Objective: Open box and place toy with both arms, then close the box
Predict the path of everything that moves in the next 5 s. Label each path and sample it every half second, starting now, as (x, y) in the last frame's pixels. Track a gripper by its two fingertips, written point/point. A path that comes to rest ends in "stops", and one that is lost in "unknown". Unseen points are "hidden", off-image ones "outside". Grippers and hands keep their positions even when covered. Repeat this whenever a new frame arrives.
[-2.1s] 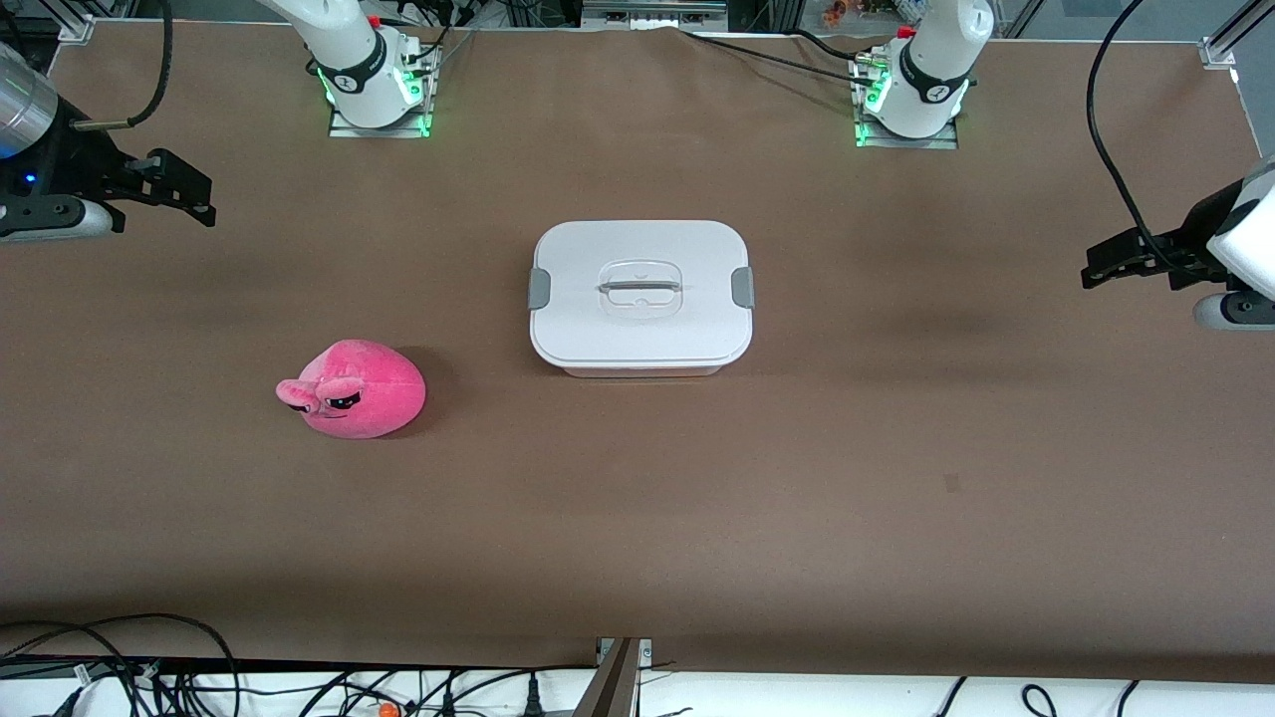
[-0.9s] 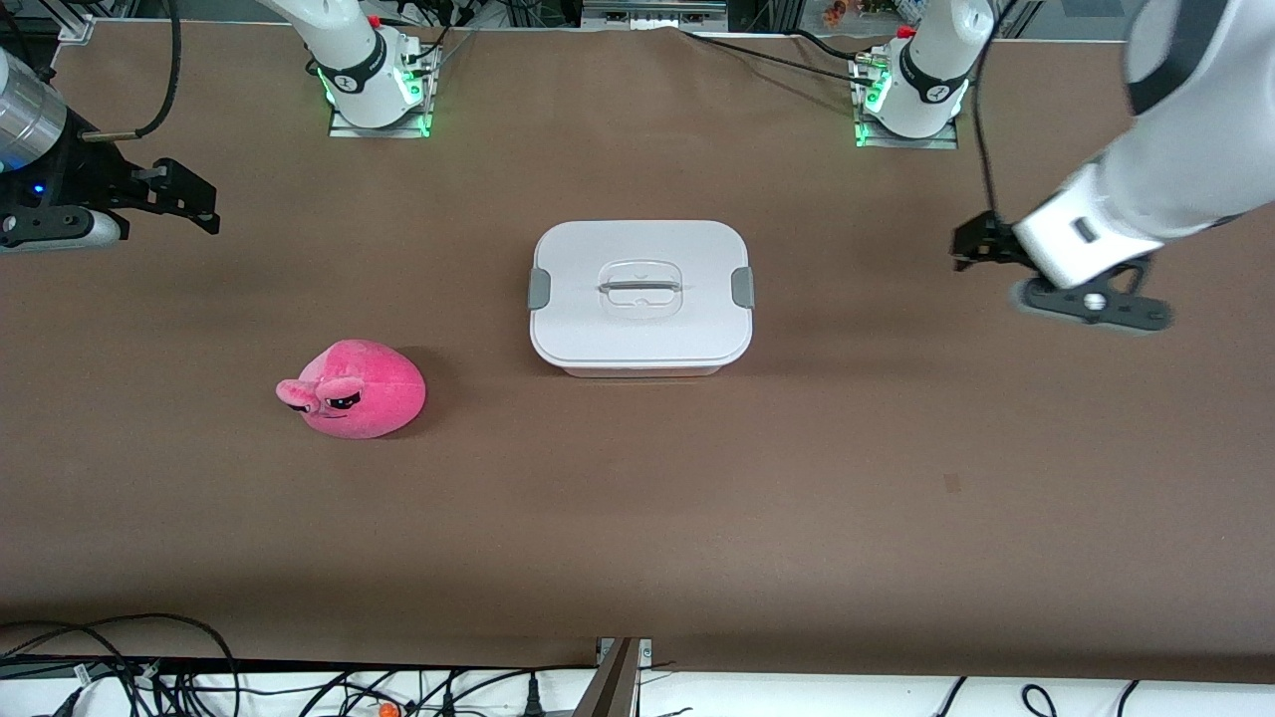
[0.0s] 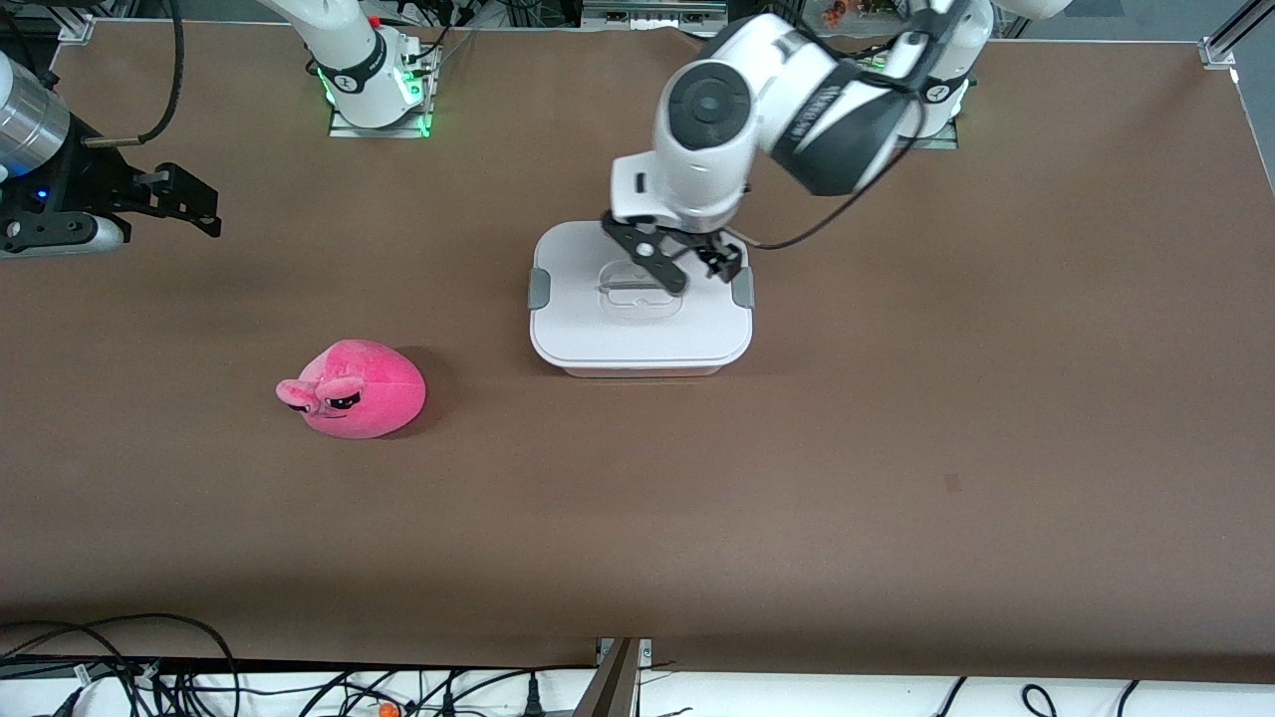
white box lid with handle: (641, 293) (641, 293) (641, 293) (641, 293) (657, 288) (676, 282) (736, 298) (917, 336) (1033, 349) (1055, 344) (1078, 339)
robot's left gripper: (666, 228)/(713, 271) (650, 258)/(668, 312) (643, 255)/(650, 309) (646, 269)/(648, 298) (644, 280)/(645, 284) (652, 262)/(652, 266) (741, 279)/(742, 284) (937, 330)/(938, 335) (1086, 336)/(1087, 342) (1121, 328)/(1123, 333) (1114, 328)/(1115, 333)
robot's right gripper: (131, 234)/(213, 229) (130, 234)/(213, 230) (130, 234)/(213, 230) (130, 234)/(212, 230) (130, 239)/(212, 235) (170, 274)/(246, 270) (201, 299)/(273, 294) (274, 359)/(336, 352) (289, 378)/(348, 371) (313, 377)/(348, 373) (319, 372)/(325, 370)

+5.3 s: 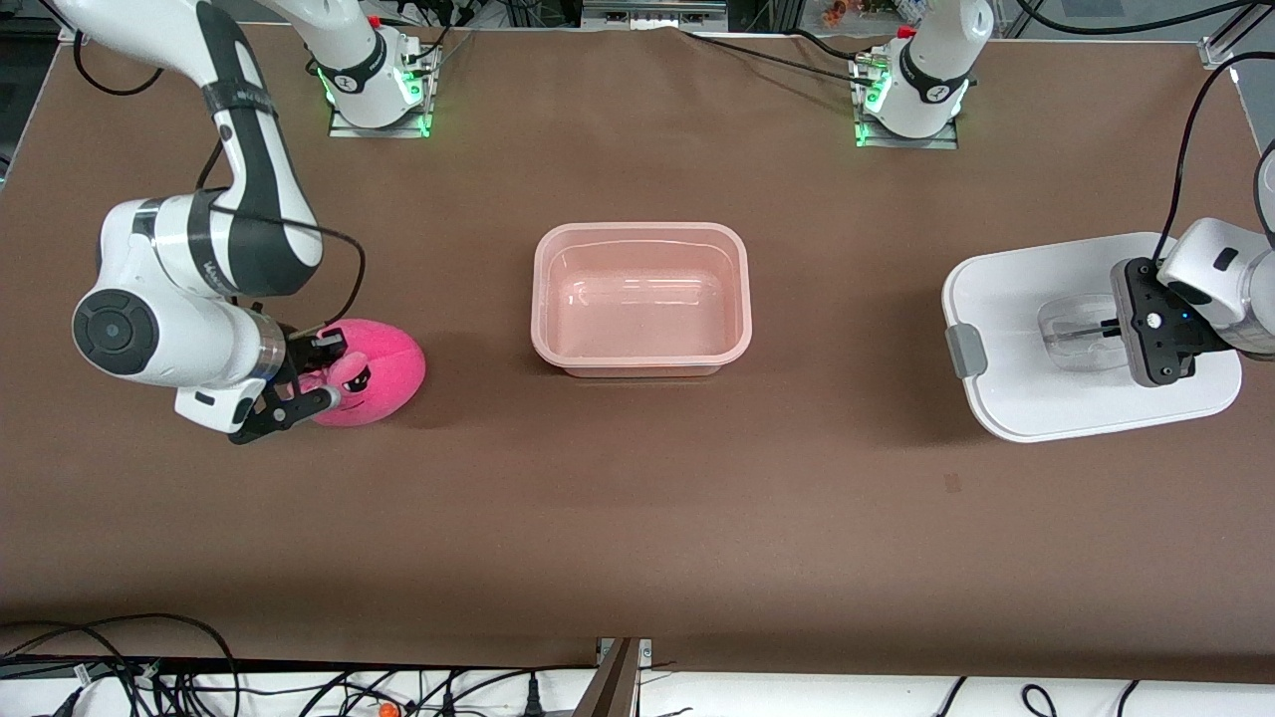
white box lid with handle: (1092, 337) (1092, 337) (1092, 336) (1092, 335) (1092, 335) (1092, 335) (1092, 335) (1092, 335) (1091, 333) (1036, 327) (889, 313)
pink plush toy: (361, 372) (412, 347) (483, 313) (547, 290) (570, 298) (592, 306) (619, 311) (651, 313) stops
robot's left gripper: (1114, 328)/(1115, 333) (1114, 327)/(1115, 332) (1115, 325)/(1116, 331) (1114, 325)/(1115, 330) (1114, 324)/(1115, 329) (1114, 324)/(1115, 329) (1115, 324)/(1116, 329) (1115, 324)/(1116, 329) (1114, 324)/(1115, 329) (1079, 320)/(1080, 326) (898, 304)/(897, 309)
robot's right gripper: (326, 361)/(331, 359) (366, 348)/(370, 344) (490, 279)/(492, 274) (548, 251)/(549, 246) (578, 257)/(578, 252) (594, 288)/(595, 283) (621, 313)/(624, 296) (664, 329)/(683, 286) (623, 352)/(655, 309) (434, 322)/(499, 282) (279, 273)/(349, 245)

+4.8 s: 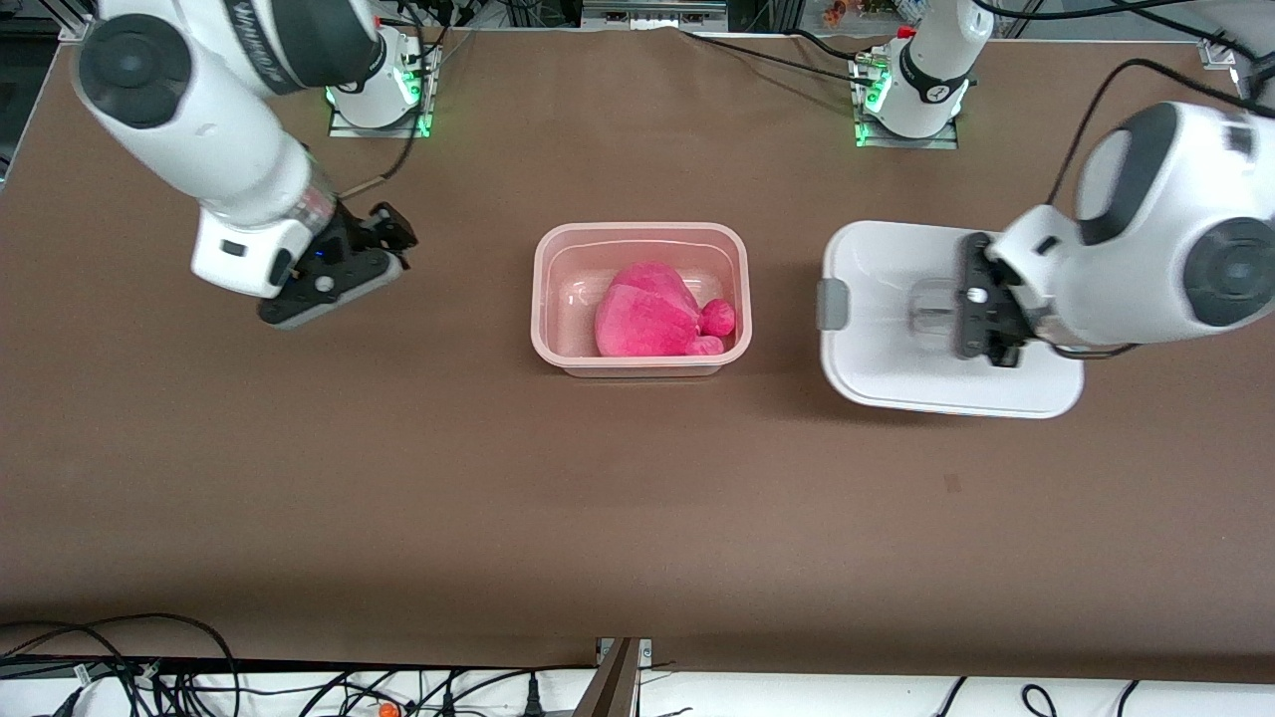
white box lid with handle: (952, 319) (790, 305) (650, 279) (647, 283) (644, 288) stops
robot's left gripper: (971, 314)/(971, 319) (800, 297)/(800, 302) (658, 266)/(658, 270) (645, 277)/(646, 281) (646, 279)/(646, 283) (646, 281)/(646, 285) (646, 284)/(647, 288) (647, 285)/(647, 290) (645, 284)/(645, 288) (648, 282)/(648, 302) (692, 282)/(703, 343)
robot's right gripper: (326, 295)/(396, 264) (195, 236)/(265, 219) (162, 222)/(238, 208) (135, 219)/(214, 208) (129, 224)/(208, 214) stops

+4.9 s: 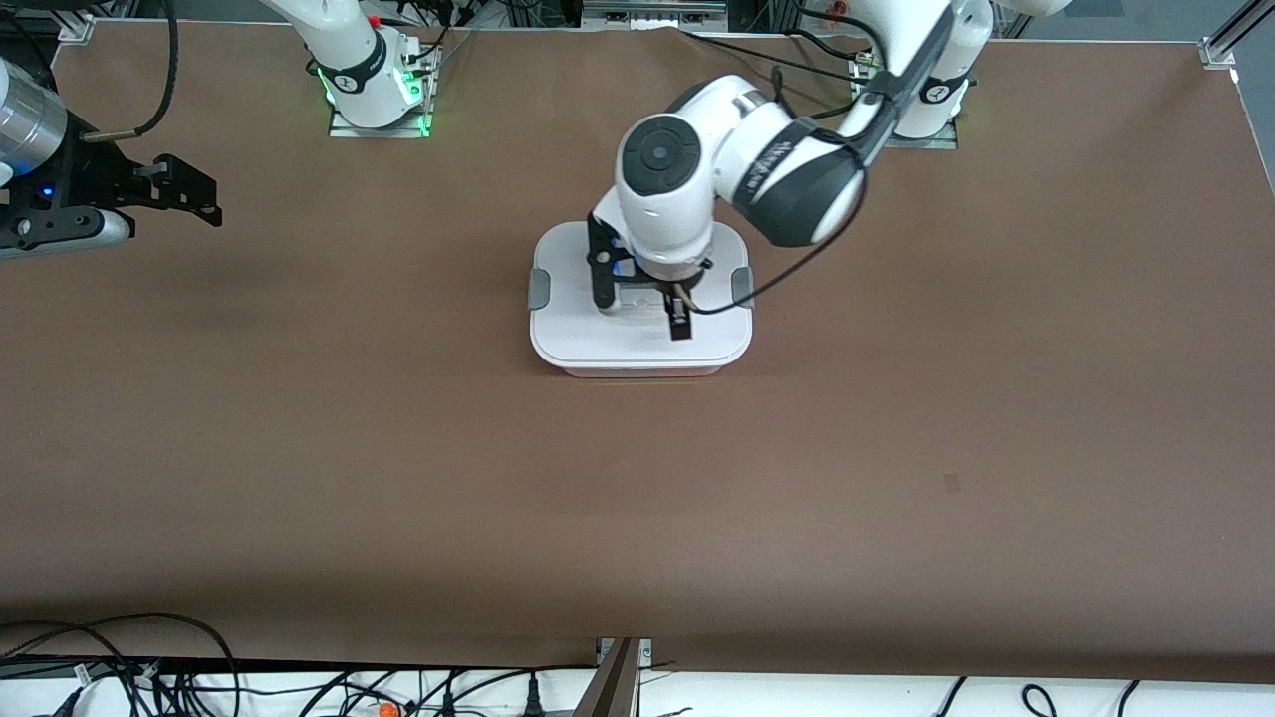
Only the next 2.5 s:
robot's left gripper: (675, 276)/(680, 327) (767, 327)/(792, 390) (905, 366)/(955, 429) (1066, 333)/(1150, 381) (1090, 286)/(1178, 299) (1114, 263)/(1199, 265)

